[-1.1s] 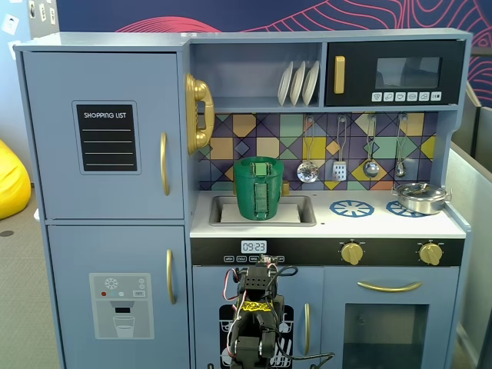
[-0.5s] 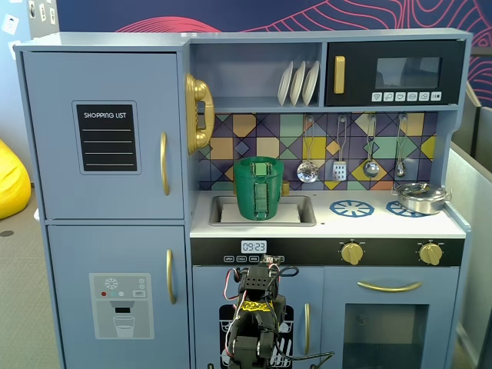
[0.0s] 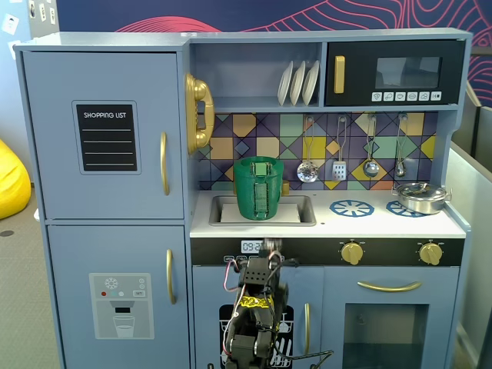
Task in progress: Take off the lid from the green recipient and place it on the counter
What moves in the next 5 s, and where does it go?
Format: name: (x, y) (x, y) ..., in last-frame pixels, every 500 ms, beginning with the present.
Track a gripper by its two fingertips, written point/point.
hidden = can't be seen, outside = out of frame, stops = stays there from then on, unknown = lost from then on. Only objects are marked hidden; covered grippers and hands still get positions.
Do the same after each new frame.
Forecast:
green lid: (259, 166) (259, 166) (259, 166) (259, 166) (259, 166) (259, 166) (259, 166) (260, 164) (273, 166) (306, 176) (338, 187)
black robot gripper: (266, 296)/(274, 295) (261, 256)/(274, 256) (256, 217)/(274, 217) (252, 184)/(274, 184) (252, 179)/(273, 179) (252, 174)/(273, 174) (252, 171)/(271, 170) (252, 169)/(269, 168) (265, 170)/(282, 169) (294, 178)/(311, 178) (324, 187)/(340, 188)

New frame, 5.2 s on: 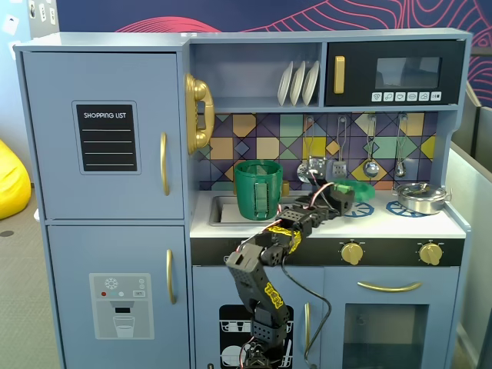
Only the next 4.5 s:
green lid: (351, 191) (353, 203) (354, 211) stops
black robot gripper: (336, 190)/(352, 191) (338, 201)/(355, 204) (339, 210)/(357, 213) (337, 207)/(356, 206) (316, 223)/(333, 222) (278, 267)/(293, 269) (255, 291)/(263, 291) (256, 302)/(262, 302) (257, 308)/(262, 308) (259, 309)/(264, 309)

